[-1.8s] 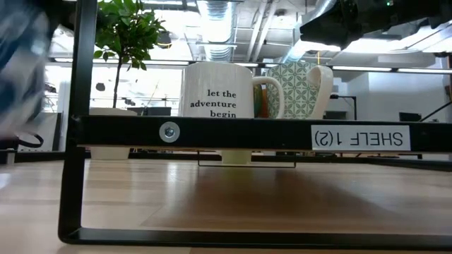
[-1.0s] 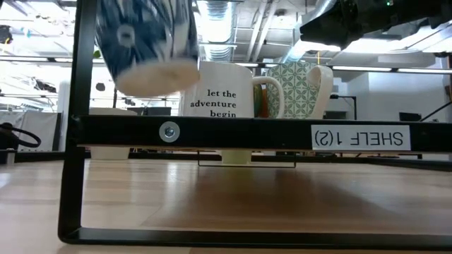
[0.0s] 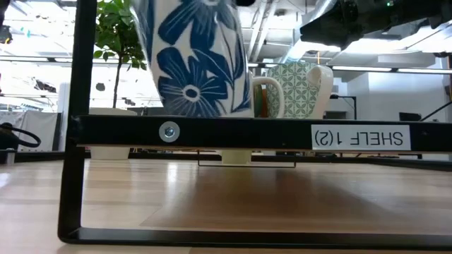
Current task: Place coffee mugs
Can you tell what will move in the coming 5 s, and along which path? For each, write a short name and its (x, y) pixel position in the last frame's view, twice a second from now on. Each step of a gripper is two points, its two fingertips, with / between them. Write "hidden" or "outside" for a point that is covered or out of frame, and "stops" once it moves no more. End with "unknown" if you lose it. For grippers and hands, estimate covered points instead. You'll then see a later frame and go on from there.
blue floral mug: (195, 58) (196, 57) (221, 59) (246, 61) stops
plain light green mug: (237, 144) (237, 144) (237, 144) (237, 144) (237, 144) (237, 144) (237, 144) (237, 143) (237, 143) (237, 142) (274, 104)
robot's left gripper: (230, 35)/(223, 35) (243, 42)/(230, 44) (270, 29)/(252, 36) (258, 22)/(242, 27) outside outside outside outside stops
robot's right gripper: (301, 30)/(301, 38) (301, 30)/(301, 38) (301, 30)/(301, 38) (301, 30)/(301, 38) (301, 32)/(302, 40) (301, 31)/(302, 39) (292, 40)/(300, 47) (260, 84)/(269, 91) (248, 116)/(256, 120) (248, 123)/(254, 126) (267, 96)/(268, 96)

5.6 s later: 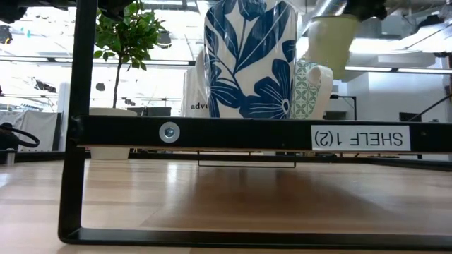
blue floral mug: (249, 63) (249, 63) (249, 63) (240, 62) (230, 61) (226, 61) stops
plain light green mug: (331, 47) (375, 40) (375, 43) (345, 52) (330, 55) (322, 58) stops
robot's left gripper: outside outside outside outside outside outside outside outside (146, 10)/(141, 6) (135, 46)/(135, 45) (118, 63)/(118, 63)
robot's right gripper: (335, 30)/(336, 30) (360, 15)/(359, 17) (331, 25)/(330, 27) (308, 31)/(307, 33) (299, 44)/(298, 46) (295, 46)/(294, 51) (306, 14)/(298, 32) (344, 46)/(341, 52) (330, 25)/(326, 37) (321, 33)/(318, 43) (321, 37)/(318, 46)

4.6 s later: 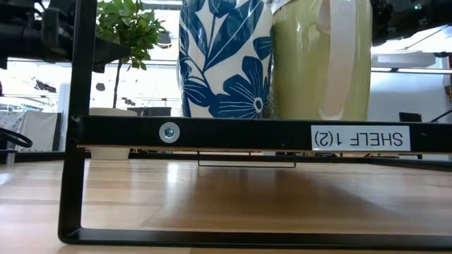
robot's left gripper: (131, 51)/(131, 51) (117, 62)/(117, 62) (117, 55)/(117, 55) (117, 56)/(117, 56) (117, 58)/(117, 58) (117, 69)/(117, 69) stops
robot's right gripper: (320, 35)/(318, 44) (323, 44)/(321, 51) (342, 57)/(342, 57) (346, 64)/(346, 64) (345, 72)/(345, 72) (346, 97)/(345, 98) (349, 73)/(348, 76) (351, 65)/(350, 67) stops

